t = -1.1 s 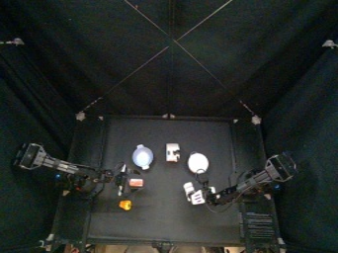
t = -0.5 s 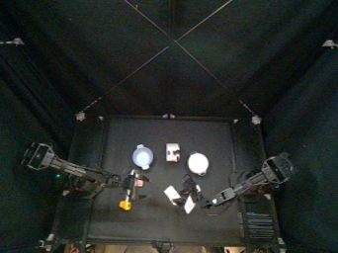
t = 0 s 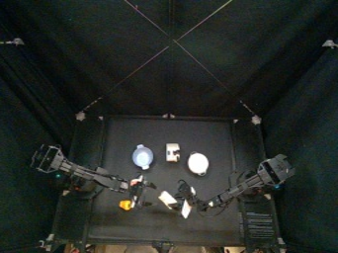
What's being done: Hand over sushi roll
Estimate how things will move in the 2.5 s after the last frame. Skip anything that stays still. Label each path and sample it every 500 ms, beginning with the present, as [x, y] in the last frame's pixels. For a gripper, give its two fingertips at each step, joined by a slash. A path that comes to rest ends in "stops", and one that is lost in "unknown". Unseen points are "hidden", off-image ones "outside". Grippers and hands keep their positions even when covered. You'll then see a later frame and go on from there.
robot's left gripper: [157, 190]/[153, 204] [163, 191]/[159, 204] [164, 189]/[161, 202] [164, 194]/[159, 207] [167, 192]/[162, 204] [168, 194]/[162, 205]

